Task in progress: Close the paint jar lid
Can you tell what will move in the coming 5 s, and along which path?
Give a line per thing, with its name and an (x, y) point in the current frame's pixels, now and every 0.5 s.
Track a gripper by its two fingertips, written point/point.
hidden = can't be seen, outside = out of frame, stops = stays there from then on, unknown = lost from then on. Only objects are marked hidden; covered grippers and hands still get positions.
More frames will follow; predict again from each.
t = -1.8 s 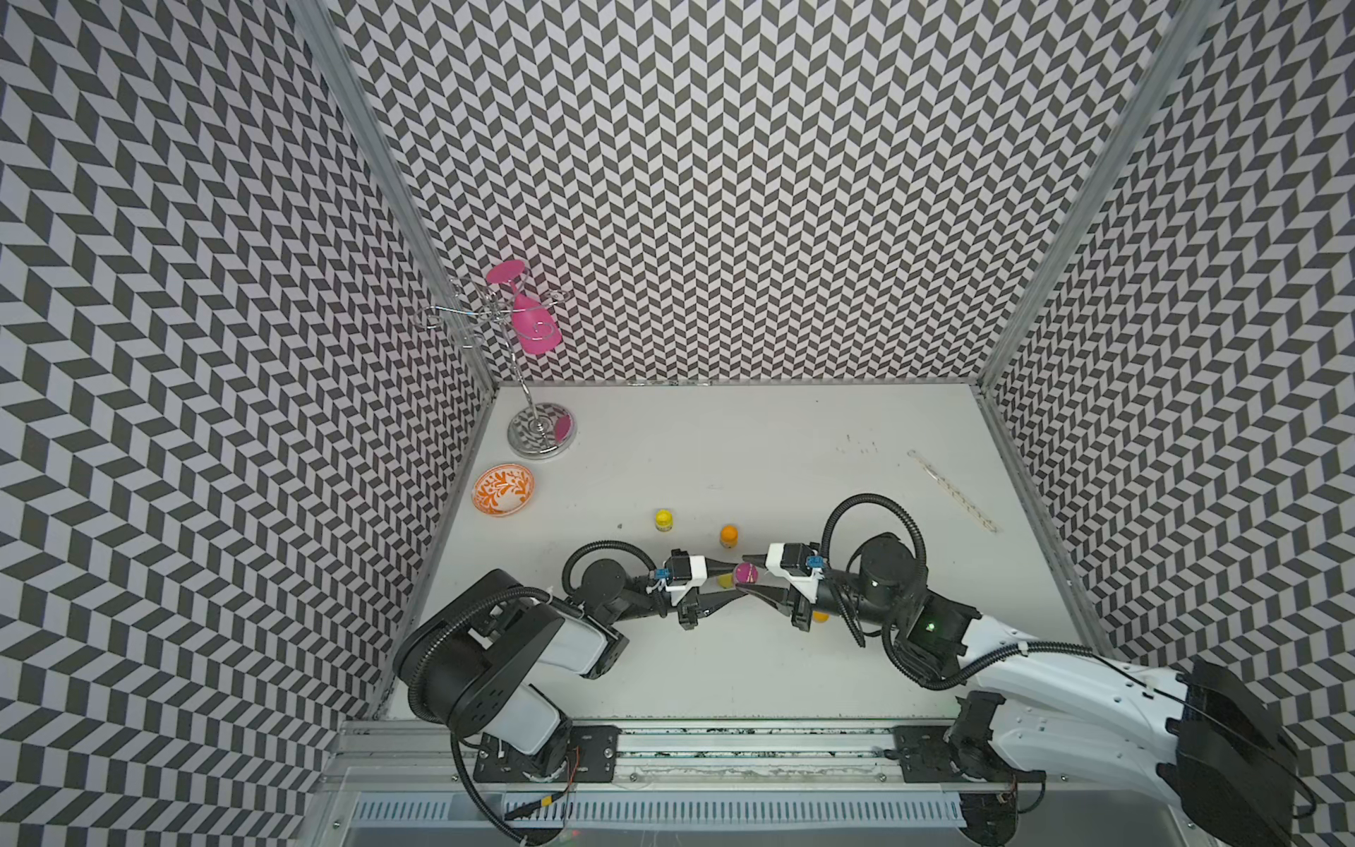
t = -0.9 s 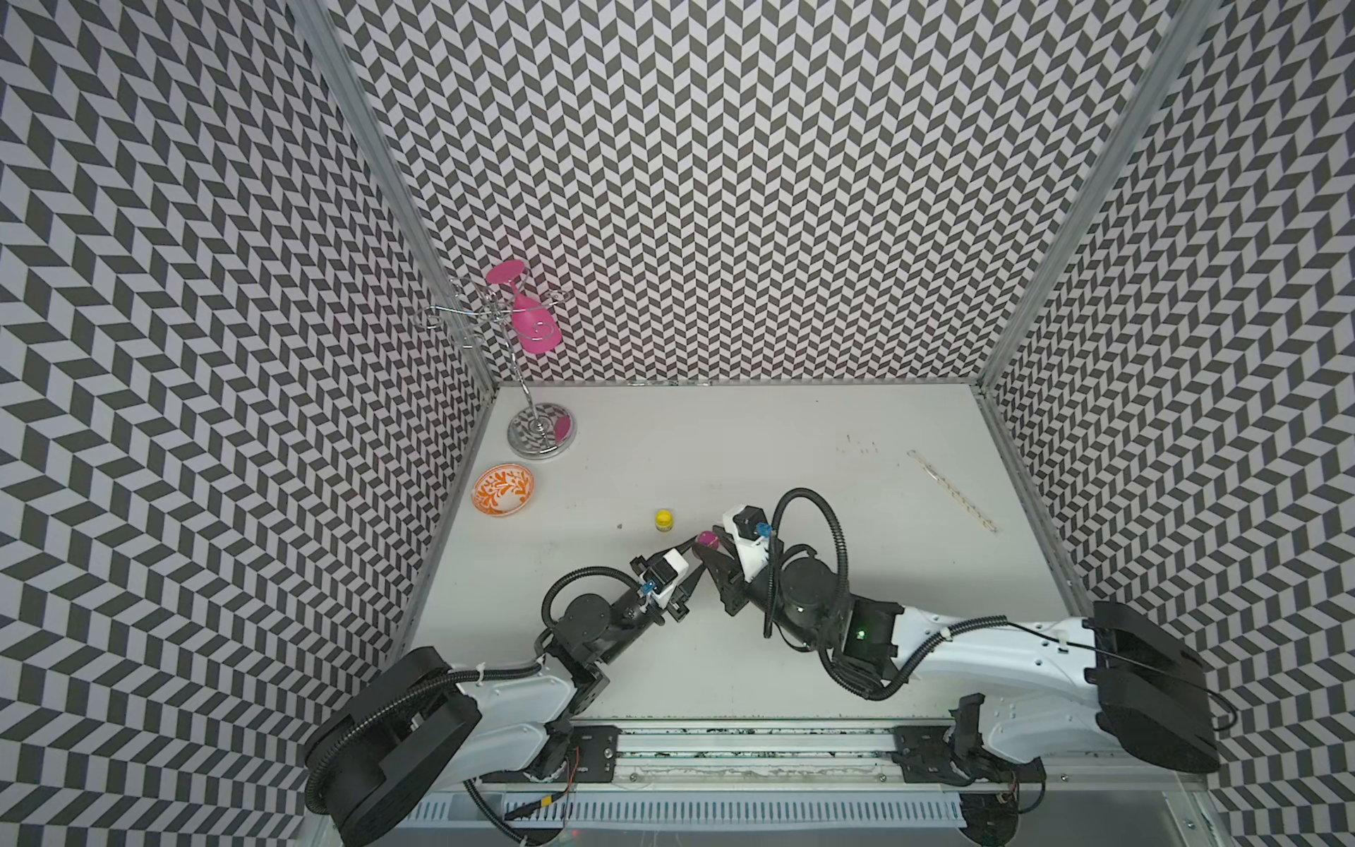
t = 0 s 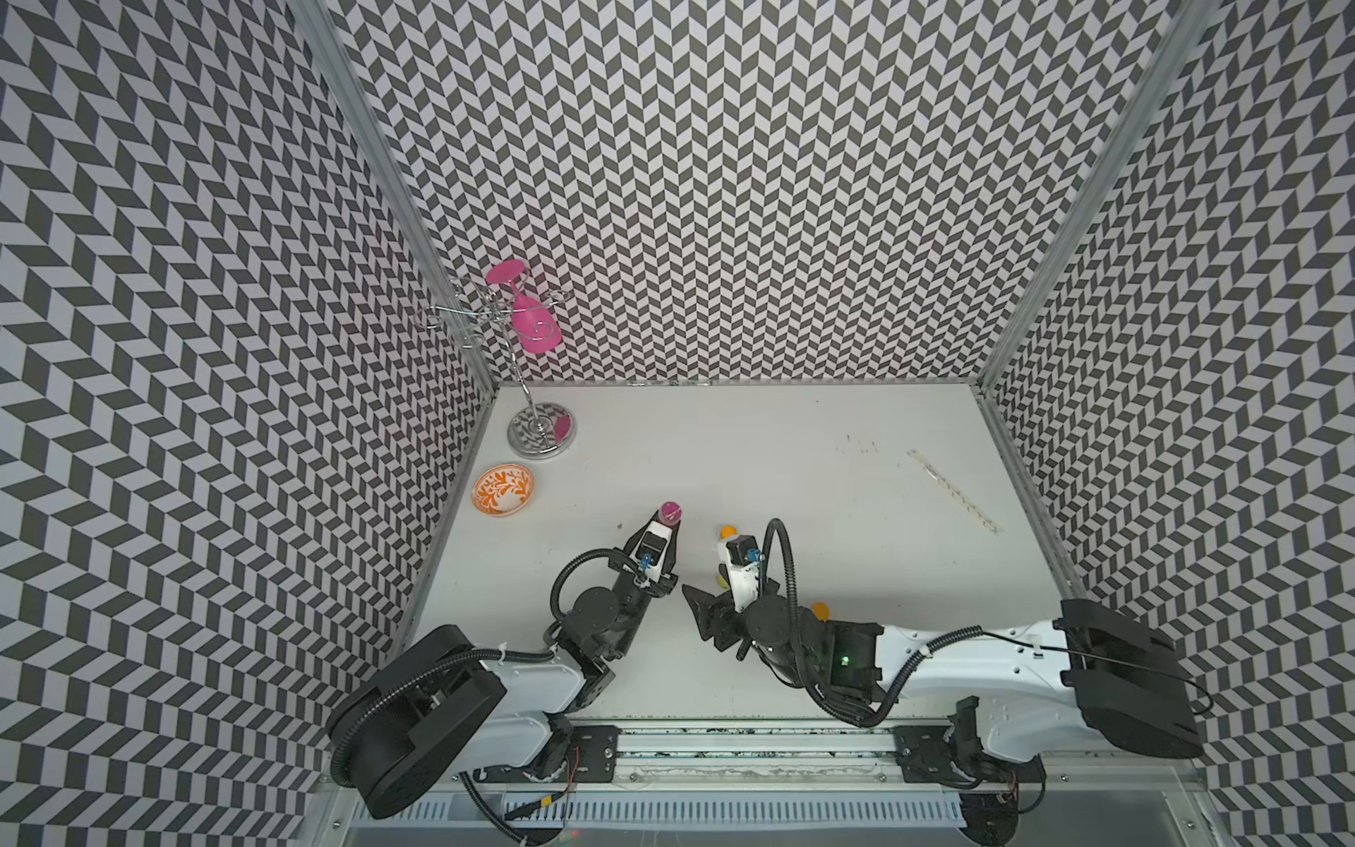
pink paint jar with lid: (669, 512) (716, 543) (744, 580) (749, 597) (749, 596) (744, 580) (726, 558) (703, 544) (682, 516) (723, 546) (745, 587)
robot's left gripper: (660, 512)/(677, 520) (698, 518)/(711, 532) (752, 587)/(753, 608) (752, 591)/(753, 612) (752, 591)/(753, 612) (748, 579)/(751, 600) (725, 553)/(734, 571) (689, 541)/(703, 554) (672, 511)/(688, 520) (717, 532)/(728, 547) (749, 584)/(752, 606)
robot's right gripper: (684, 586)/(718, 568) (752, 565)/(788, 542) (752, 606)/(765, 558) (740, 619)/(746, 580) (738, 606)/(742, 580) (734, 588)/(739, 567) (715, 564)/(727, 548) (687, 546)/(703, 539) (695, 599)/(735, 573) (761, 555)/(797, 523) (743, 605)/(753, 559)

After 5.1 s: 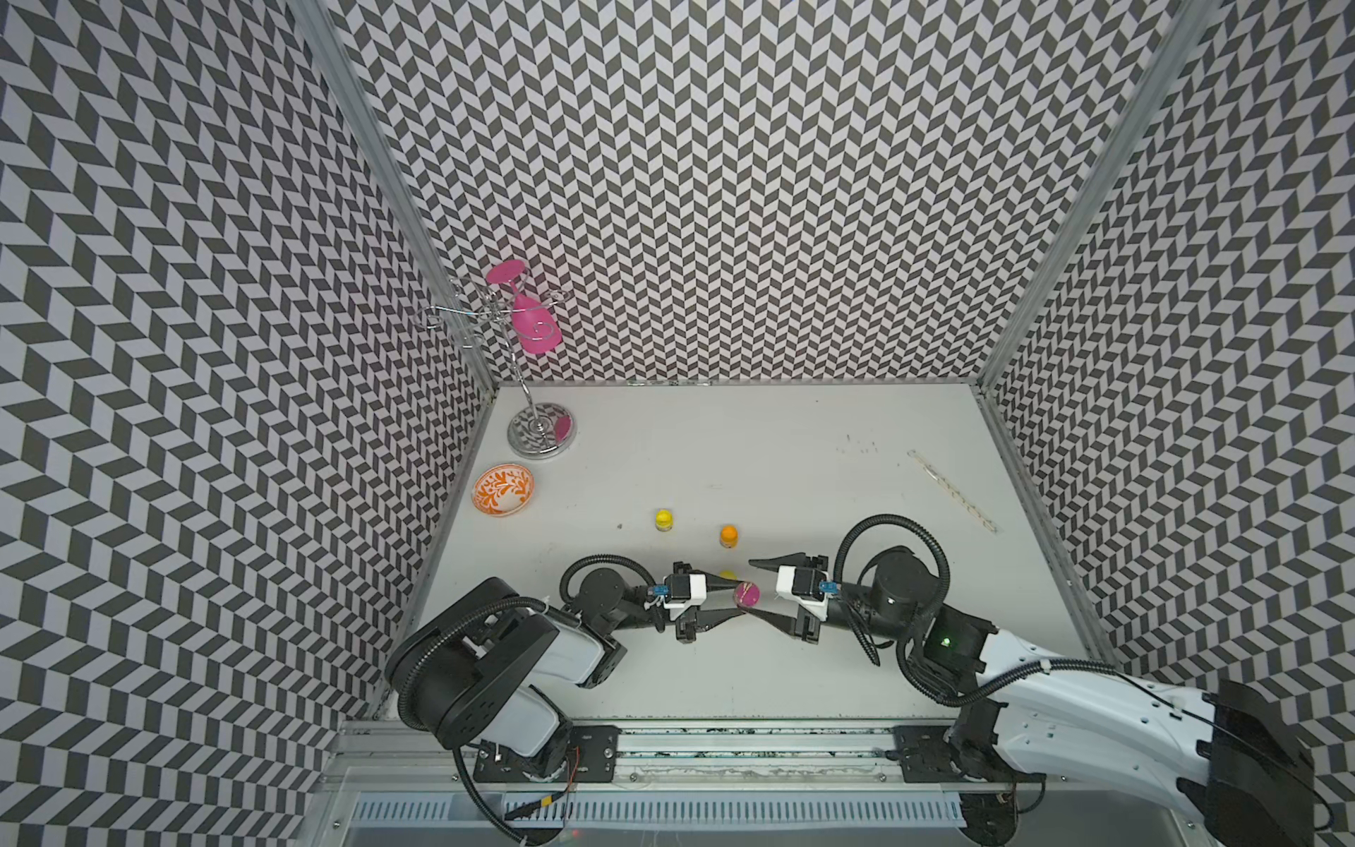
pink paint jar with lid: (747, 595) (747, 594) (744, 589) (730, 570) (715, 552) (701, 539) (692, 528) (705, 537) (740, 581) (743, 593) (745, 591)
robot's left gripper: (750, 586)/(752, 608) (750, 587)/(752, 609) (749, 584)/(752, 606) (742, 561)/(749, 582) (710, 542)/(722, 558) (699, 537)/(712, 551) (685, 524)/(700, 536) (701, 527)/(714, 541) (742, 579)/(746, 599) stops
robot's right gripper: (741, 607)/(749, 565) (737, 606)/(743, 573) (737, 601)/(740, 578) (728, 577)/(735, 557) (702, 554)/(716, 542) (693, 546)/(709, 538) (691, 585)/(730, 561) (771, 524)/(814, 506) (768, 576)/(791, 531) (746, 604)/(755, 558) (741, 604)/(745, 573)

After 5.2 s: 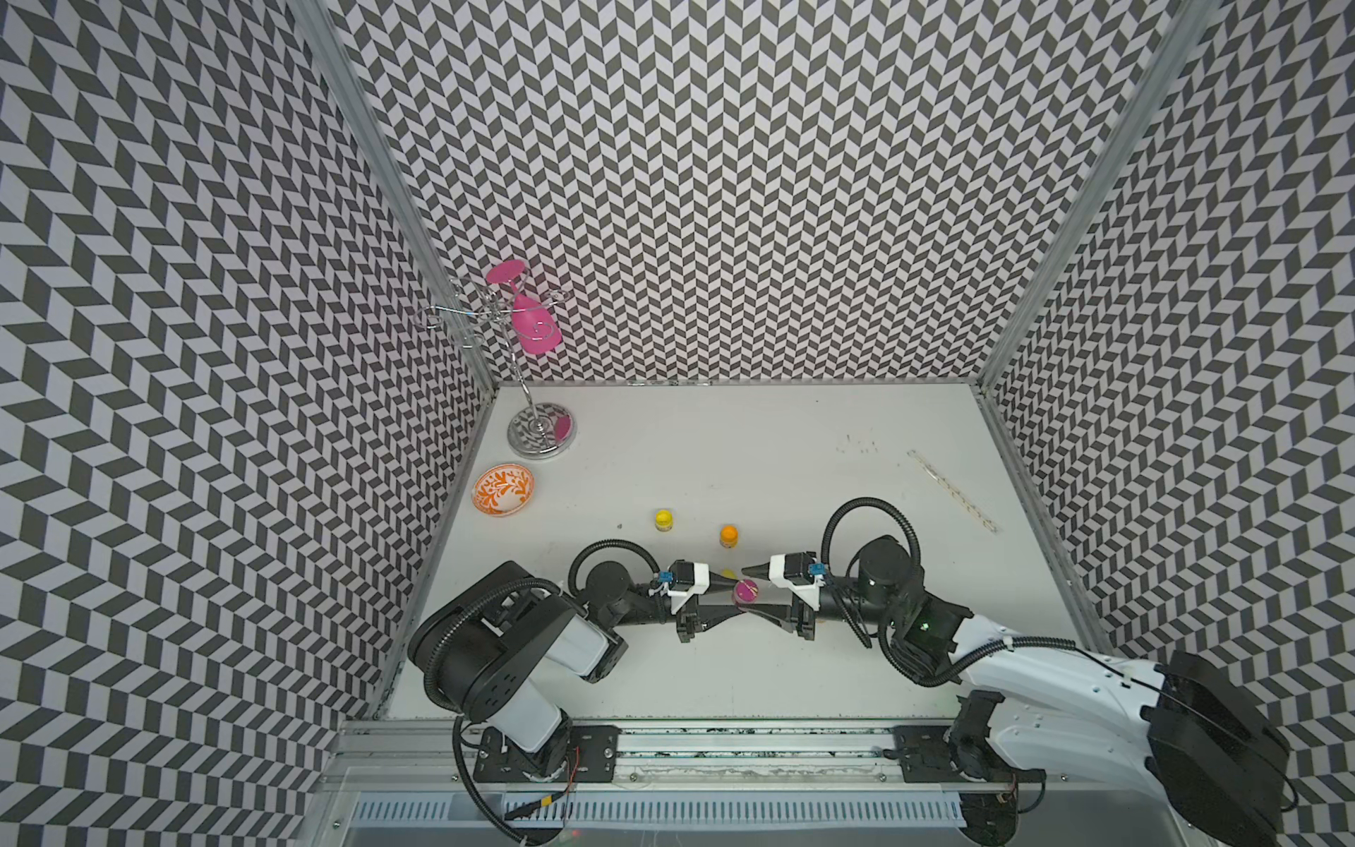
pink paint jar with lid: (745, 591) (745, 591) (743, 587) (723, 562) (707, 548) (693, 536) (697, 528) (725, 559) (754, 604) stops
robot's left gripper: (748, 587)/(750, 607) (748, 586)/(750, 606) (747, 582)/(750, 602) (723, 550)/(733, 568) (694, 541)/(707, 555) (693, 541)/(706, 554) (680, 519)/(695, 530) (738, 559)/(745, 579) (757, 597)/(757, 619) stops
robot's right gripper: (739, 604)/(742, 573) (737, 601)/(739, 575) (736, 595)/(739, 574) (712, 564)/(721, 546) (690, 548)/(705, 539) (691, 554)/(711, 545) (716, 594)/(746, 577) (759, 579)/(783, 542) (750, 618)/(757, 582) (744, 626)/(749, 589) (743, 620)/(747, 590)

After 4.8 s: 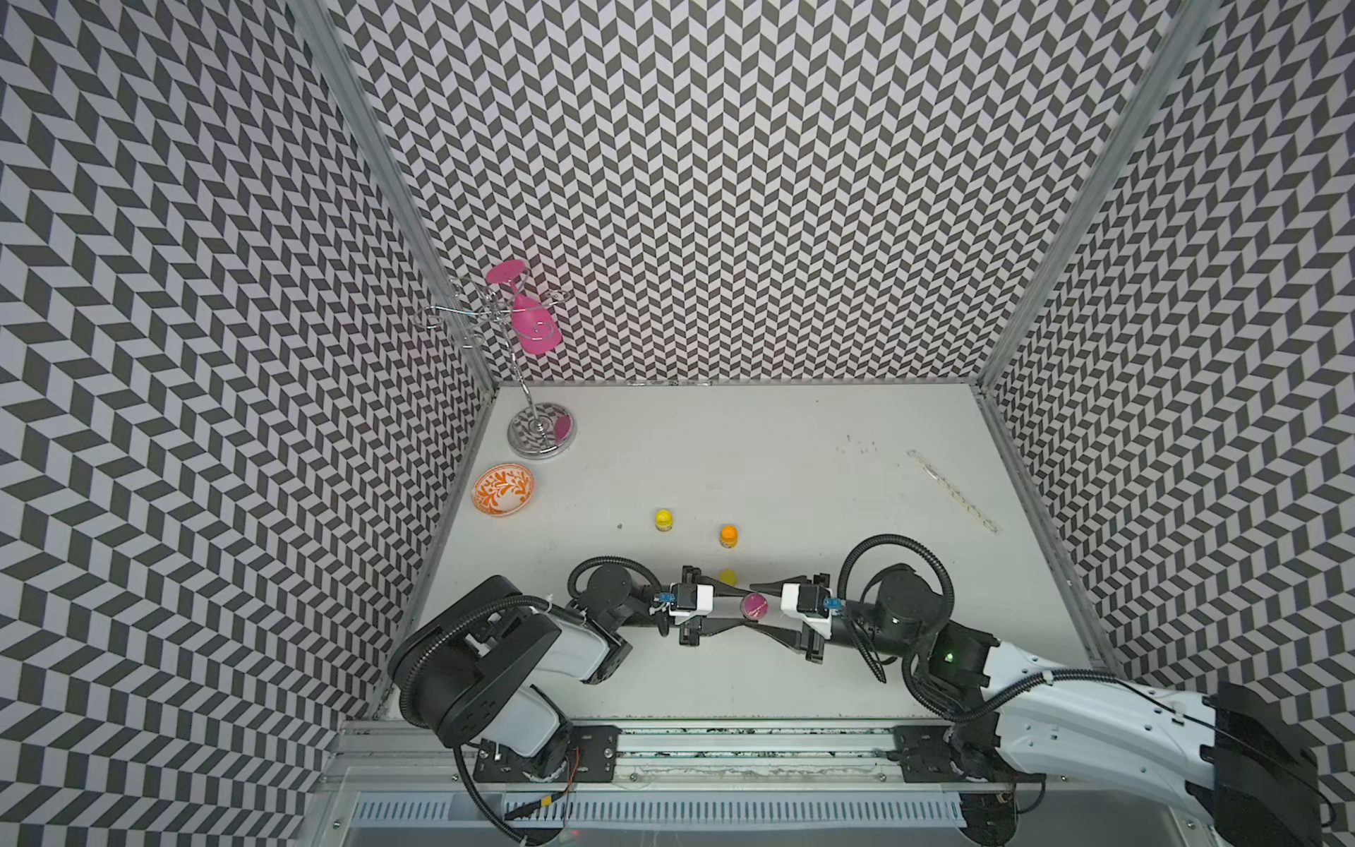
pink paint jar with lid: (754, 606) (754, 606) (752, 580) (730, 563) (719, 554) (716, 551) (714, 551) (718, 555) (759, 518) (793, 487) (797, 488)
robot's left gripper: (758, 597)/(758, 619) (758, 597)/(758, 619) (750, 572)/(755, 592) (725, 555)/(735, 573) (708, 547)/(720, 563) (704, 544)/(717, 559) (699, 544)/(712, 559) (698, 543)/(716, 562) (679, 516)/(726, 559) stops
robot's right gripper: (745, 622)/(750, 589) (743, 617)/(746, 593) (738, 588)/(745, 568) (717, 569)/(729, 553) (702, 557)/(717, 546) (700, 552)/(715, 542) (696, 551)/(711, 542) (699, 553)/(715, 544) (737, 525)/(754, 517) (795, 479)/(810, 475) (790, 489)/(805, 485)

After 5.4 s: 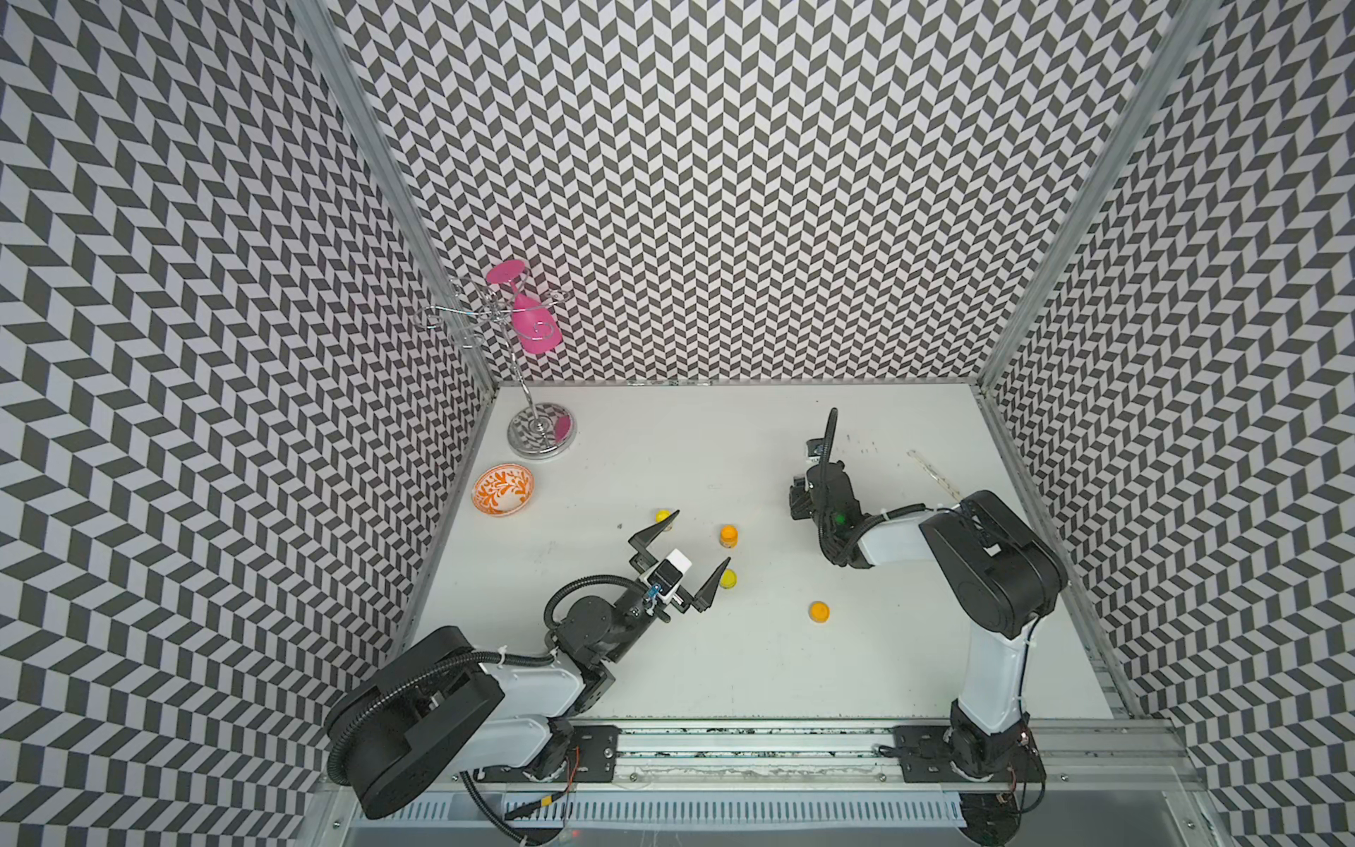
robot's left gripper: (681, 512)/(728, 556) (680, 512)/(727, 555) (681, 512)/(728, 555) (683, 509)/(730, 552) (703, 504)/(747, 551) (700, 503)/(745, 544) (696, 497)/(743, 532) (691, 493)/(736, 526) (665, 492)/(714, 521) (647, 497)/(696, 525) (648, 498)/(697, 525)
robot's right gripper: (797, 478)/(812, 476) (790, 463)/(804, 461) (787, 462)/(801, 460) (786, 461)/(800, 459) (779, 463)/(808, 459) (775, 471)/(816, 466) (776, 452)/(821, 446) (779, 515)/(822, 497) (740, 547)/(775, 520) (720, 545)/(750, 524) (720, 545)/(746, 529)

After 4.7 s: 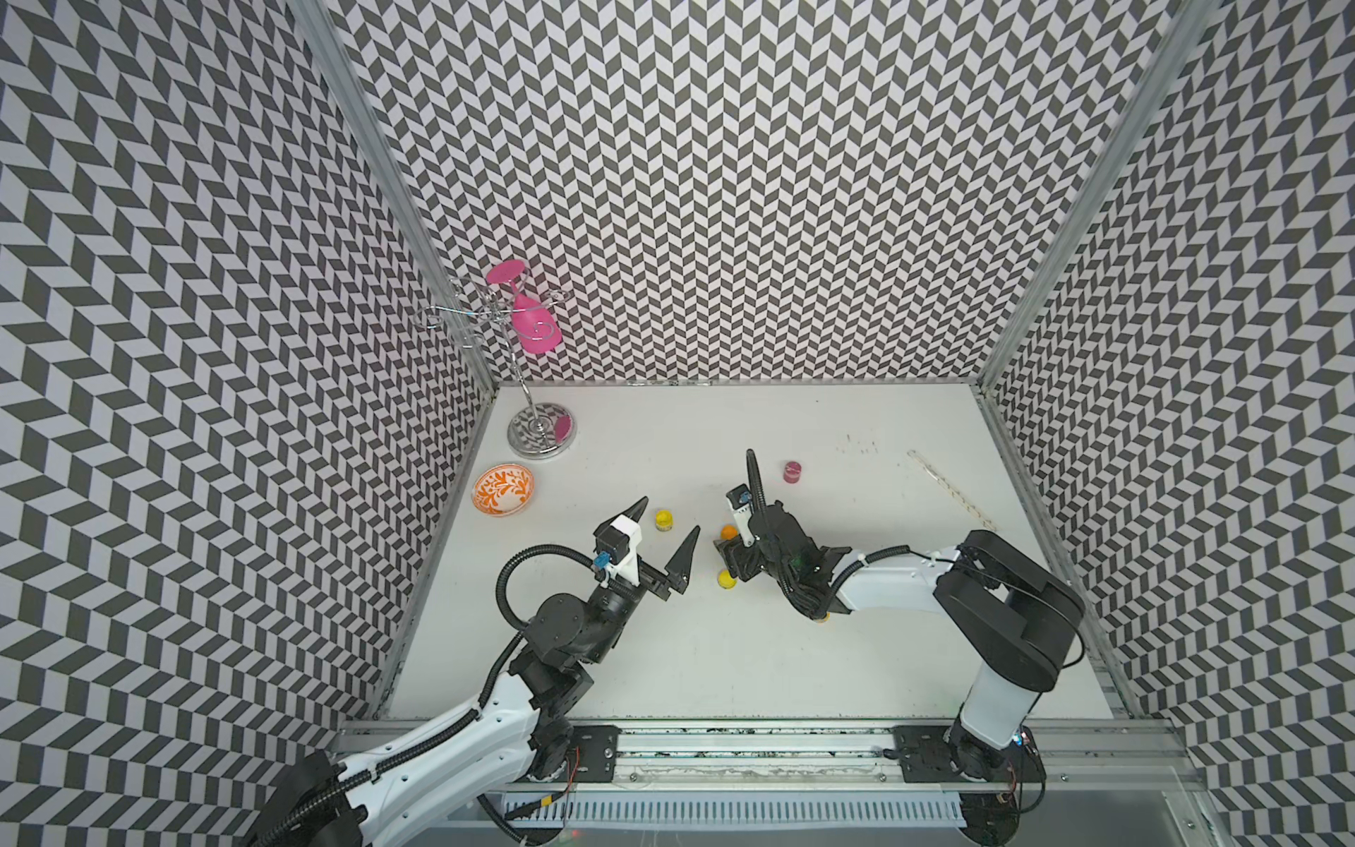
robot's left gripper: (648, 498)/(697, 525) (648, 498)/(697, 525) (649, 498)/(698, 525) (652, 499)/(701, 527) (656, 510)/(702, 540) (687, 523)/(721, 553) (704, 534)/(732, 565) (705, 529)/(732, 556) stops
robot's right gripper: (717, 541)/(746, 522) (720, 542)/(745, 527) (719, 540)/(737, 529) (721, 539)/(734, 531) (730, 517)/(742, 509) (735, 518)/(746, 510) (732, 527)/(742, 518) (722, 535)/(731, 526) (713, 541)/(722, 531) stops

